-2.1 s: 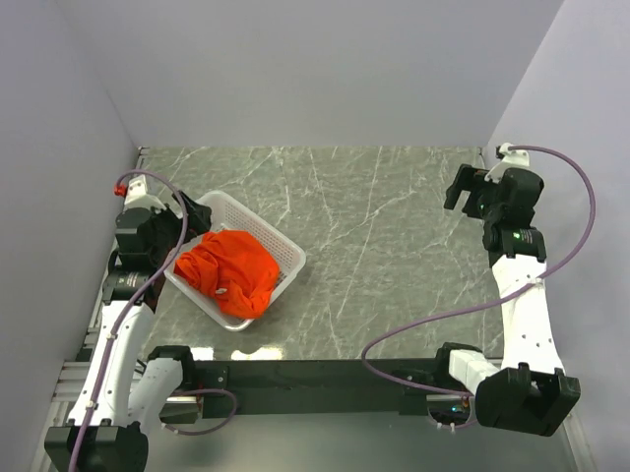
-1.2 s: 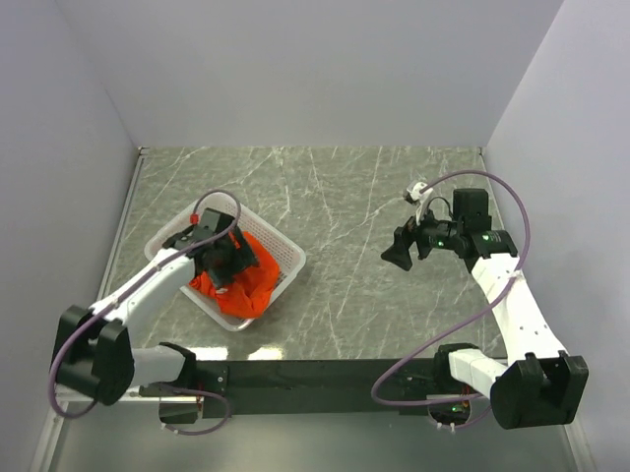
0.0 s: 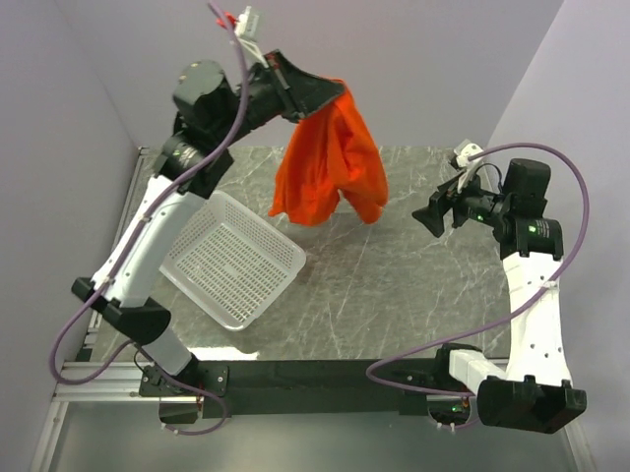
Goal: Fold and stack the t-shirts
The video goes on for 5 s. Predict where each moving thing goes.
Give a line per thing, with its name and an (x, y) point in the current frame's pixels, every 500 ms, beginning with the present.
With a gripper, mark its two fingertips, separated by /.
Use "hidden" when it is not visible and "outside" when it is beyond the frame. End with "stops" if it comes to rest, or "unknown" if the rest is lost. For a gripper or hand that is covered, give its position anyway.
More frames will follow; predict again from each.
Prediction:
orange t-shirt: (330, 162) (362, 224) (357, 238) (354, 245) (356, 243) stops
white perforated plastic basket: (226, 260) (226, 260) (226, 260) (226, 260) (226, 260) (226, 260) (221, 259) (207, 256) (183, 225) (163, 200) (163, 200)
robot's left gripper: (344, 86)/(344, 86) (363, 153)/(363, 153) (297, 195)/(320, 191) (252, 188)/(284, 189) (254, 212)/(284, 222) (279, 218)/(303, 218) (261, 232)/(282, 213) (251, 236)/(254, 234) (217, 223)/(221, 223) (202, 199)/(221, 203) (269, 204)/(291, 223)
robot's right gripper: (413, 211)/(437, 189) (414, 226)/(436, 203) (376, 264)/(387, 241) (354, 280)/(365, 262) (361, 258)/(361, 258) (378, 216)/(378, 216) (376, 225)/(376, 225) (377, 225)/(377, 225) (377, 225)/(377, 225) (376, 226)/(376, 226) (372, 222)/(372, 222)

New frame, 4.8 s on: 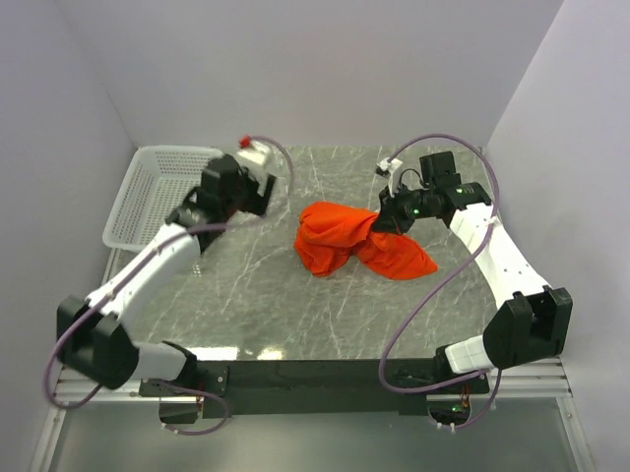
orange t-shirt: (358, 239) (359, 239) (363, 239) (376, 224) (408, 253) (339, 303) stops
robot's left gripper: (241, 182)/(267, 195) (303, 225)/(317, 245) (337, 239)/(337, 239) (324, 193)/(324, 193) (307, 158)/(307, 158) (268, 204)/(268, 204) (266, 238)/(288, 235) (291, 249)/(311, 243) (293, 251)/(296, 251) (293, 248)/(293, 248) (291, 251)/(291, 251)
robot's right gripper: (373, 228)/(373, 228) (370, 223)/(370, 223) (370, 223)/(370, 223) (401, 179)/(401, 179) (434, 156)/(434, 156) (297, 200)/(301, 195) (350, 233)/(360, 219) (378, 299)/(385, 284) (380, 306)/(386, 291) (374, 335)/(372, 316) (363, 330)/(364, 318)

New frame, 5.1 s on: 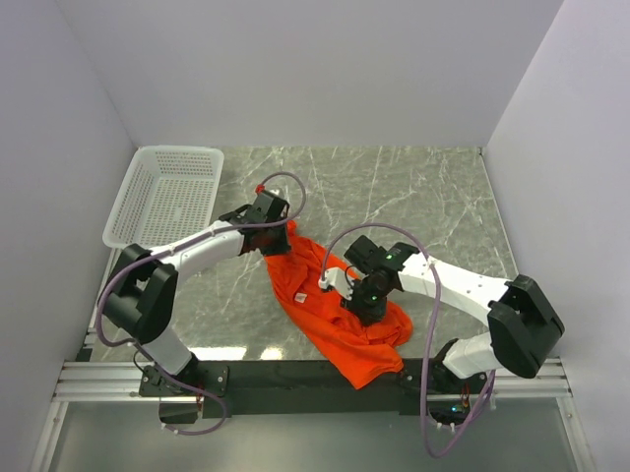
orange t-shirt: (335, 305) (335, 302) (342, 282) (344, 251) (345, 206) (348, 189) (352, 180) (358, 179) (352, 133) (352, 188) (342, 231)
robot's left gripper: (288, 251)/(288, 251) (275, 239)/(275, 239) (253, 222)/(253, 222) (240, 216)/(240, 216) (225, 141)/(225, 141) (171, 104)/(171, 104) (170, 96)/(170, 96) (248, 121)/(248, 121) (219, 49)/(219, 49) (222, 124)/(222, 124) (246, 112)/(246, 112)
robot's right gripper: (364, 324)/(364, 323) (381, 290)/(381, 290) (412, 252)/(412, 252) (431, 210)/(431, 210) (465, 130)/(465, 130) (540, 89)/(540, 89) (536, 95)/(536, 95) (470, 132)/(470, 132) (519, 90)/(519, 90) (504, 142)/(504, 142) (478, 161)/(478, 161)

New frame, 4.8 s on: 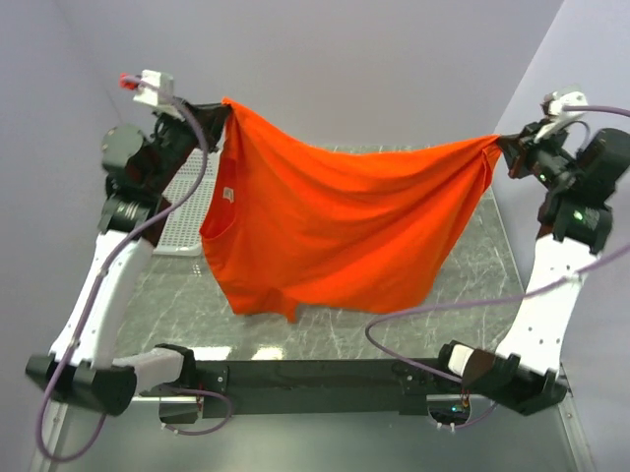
orange t-shirt: (343, 224) (341, 244) (339, 245) (338, 245) (338, 245) (338, 245) (338, 245) (338, 245) (337, 239) (337, 209) (420, 168)
robot's left gripper: (230, 105)/(230, 105) (262, 164)/(262, 164) (253, 139)/(267, 135) (243, 181)/(262, 175) (240, 278)/(256, 267) (232, 286)/(248, 275) (234, 288)/(246, 280) (241, 284)/(245, 281) (245, 276)/(245, 276) (242, 199)/(242, 199) (227, 31)/(227, 31)
robot's right gripper: (498, 138)/(498, 138) (443, 184)/(443, 184) (441, 150)/(460, 148) (422, 267)/(429, 248) (426, 307)/(433, 290) (431, 311)/(438, 294) (433, 318)/(438, 300) (432, 319)/(436, 307) (430, 299)/(430, 299) (434, 216)/(434, 216) (503, 47)/(503, 47)

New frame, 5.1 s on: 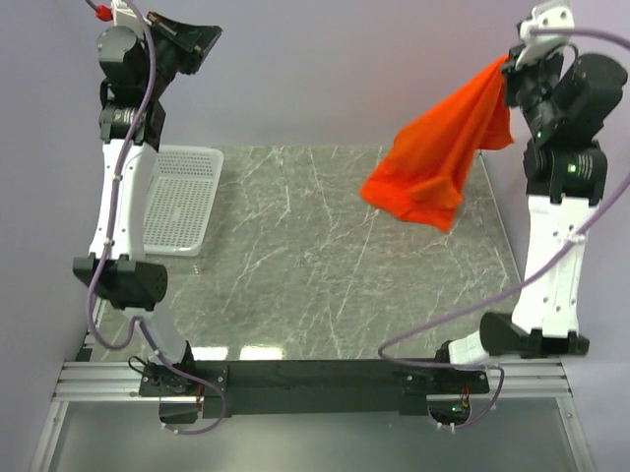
orange t-shirt: (443, 157) (452, 196) (410, 179) (378, 195) (380, 200) (378, 200) (379, 201) (377, 190) (368, 153) (349, 143) (323, 158)
robot's left gripper: (221, 30)/(221, 30) (324, 179)/(331, 176) (327, 198)/(336, 201) (325, 208)/(337, 213) (317, 236)/(335, 244) (326, 244)/(342, 251) (336, 252)/(336, 252) (303, 202)/(303, 202) (233, 80)/(233, 80) (163, 0)/(163, 0) (210, 13)/(210, 13)
robot's right gripper: (507, 57)/(507, 57) (474, 117)/(474, 117) (437, 56)/(437, 56) (412, 77)/(412, 77) (411, 89)/(411, 89) (410, 95)/(410, 95) (411, 96)/(411, 96) (446, 98)/(446, 98) (499, 61)/(499, 61) (549, 24)/(549, 24) (455, 57)/(455, 57)

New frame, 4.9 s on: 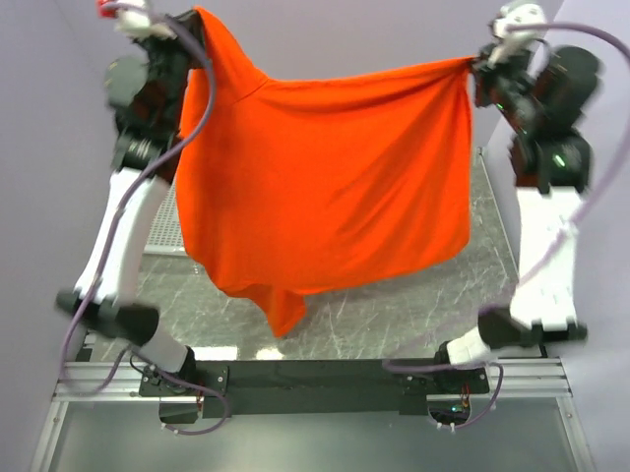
orange t-shirt: (320, 179) (330, 101) (327, 164) (329, 225) (332, 246) (332, 250) (332, 250) (332, 250) (328, 251) stops
robot's left gripper: (199, 10)/(199, 10) outside (220, 148)/(220, 148) (240, 269)/(240, 269) (231, 297)/(250, 291) (249, 229)/(270, 221) (257, 186)/(272, 178) (260, 199)/(274, 192) (245, 207)/(256, 201) (246, 198)/(259, 191) (246, 167)/(260, 160)
robot's right gripper: (471, 59)/(471, 59) (486, 50)/(486, 50) (447, 205)/(447, 205) (436, 274)/(436, 274) (434, 315)/(441, 298) (422, 247)/(436, 244) (422, 217)/(434, 219) (420, 220)/(420, 220) (423, 209)/(427, 211) (409, 217)/(413, 218) (413, 217)/(413, 217)

